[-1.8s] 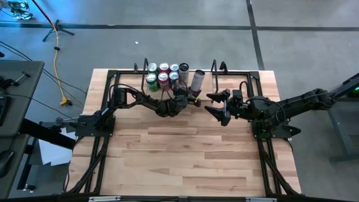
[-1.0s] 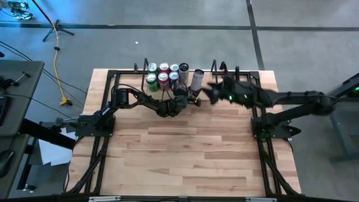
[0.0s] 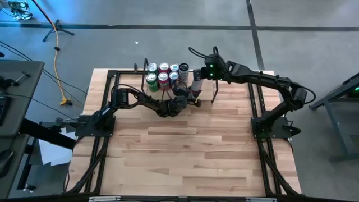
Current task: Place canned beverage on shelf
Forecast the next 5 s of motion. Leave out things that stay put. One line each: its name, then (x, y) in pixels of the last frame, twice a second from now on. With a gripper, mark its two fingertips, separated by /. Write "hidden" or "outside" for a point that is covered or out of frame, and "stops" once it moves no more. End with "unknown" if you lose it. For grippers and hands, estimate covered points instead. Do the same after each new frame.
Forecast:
tall silver can with black top: (197, 81) (197, 81) (197, 82) (196, 83) (195, 84) (194, 85) stops
robot's left gripper: (192, 88)/(198, 90) (192, 88)/(198, 90) (192, 88)/(198, 90) (192, 88)/(198, 90) (191, 88)/(199, 92) (191, 87)/(200, 91) (190, 86)/(199, 90) (190, 84)/(199, 88) (190, 84)/(200, 89) (191, 80)/(200, 86) (189, 79)/(199, 85)
robot's right gripper: (198, 71)/(198, 71) (198, 73)/(198, 73) (197, 73)/(197, 73) (197, 73)/(197, 73) (198, 74)/(198, 74) (196, 75)/(196, 75) (191, 80)/(191, 80) (190, 82)/(190, 82) (188, 74)/(188, 74) (188, 69)/(188, 69) (187, 65)/(187, 65)

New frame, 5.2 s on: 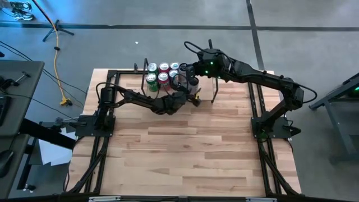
robot's left gripper: (190, 81)/(200, 88) (194, 84)/(203, 91) (188, 78)/(198, 83) (188, 78)/(198, 84) (190, 80)/(199, 86) (190, 81)/(200, 88) (185, 82)/(196, 88) (182, 90)/(193, 96) (167, 105)/(174, 113) (152, 106)/(152, 115) (150, 103)/(150, 115)
robot's right gripper: (187, 65)/(187, 65) (189, 64)/(189, 64) (189, 65)/(189, 65) (189, 64)/(189, 64) (189, 64)/(189, 64) (189, 65)/(189, 65) (189, 66)/(189, 66) (188, 67)/(188, 67) (192, 65)/(192, 65) (198, 74)/(198, 74) (200, 113)/(200, 113)

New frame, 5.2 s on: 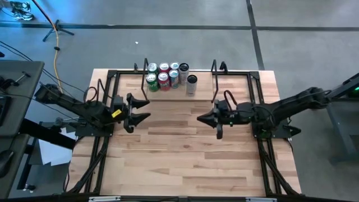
robot's left gripper: (150, 102)/(150, 112) (149, 112)/(149, 112) (147, 110)/(147, 110) stops
robot's right gripper: (197, 118)/(197, 118) (196, 117)/(196, 117) (196, 113)/(196, 113) (194, 109)/(194, 109) (187, 113)/(187, 113) (197, 105)/(197, 105) (201, 91)/(201, 91) (201, 88)/(201, 88) (194, 92)/(194, 92) (189, 107)/(189, 107) (200, 75)/(200, 75)

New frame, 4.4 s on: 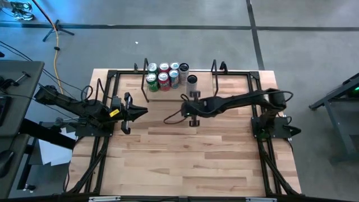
robot's right gripper: (188, 105)/(188, 105) (198, 83)/(198, 83) (195, 75)/(199, 73) (191, 79)/(200, 74) (187, 82)/(196, 73) (187, 86)/(196, 77) (188, 86)/(196, 78) (189, 85)/(195, 80) (191, 78)/(199, 75) (193, 78)/(202, 79) (193, 82)/(202, 83)

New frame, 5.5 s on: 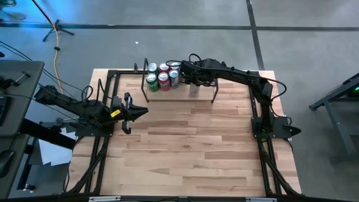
robot's right gripper: (190, 81)/(201, 83) (192, 77)/(202, 78) (192, 65)/(202, 60) (197, 77)/(200, 67) (196, 84)/(196, 74) (197, 84)/(196, 75) (197, 85)/(197, 75) (197, 88)/(197, 78) (196, 86)/(196, 79) (192, 86)/(194, 79) (188, 87)/(191, 80)

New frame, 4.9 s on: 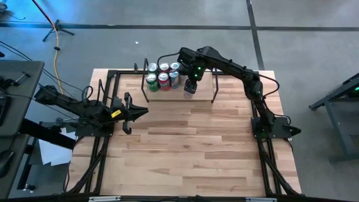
robot's right gripper: (189, 88)/(192, 81) (188, 86)/(192, 79) (187, 88)/(193, 81) (186, 88)/(191, 80) (183, 86)/(188, 78) (182, 88)/(189, 77) (183, 84)/(190, 74) (194, 72)/(201, 61) (200, 79)/(206, 65) (204, 95)/(210, 86) (198, 103)/(203, 92)

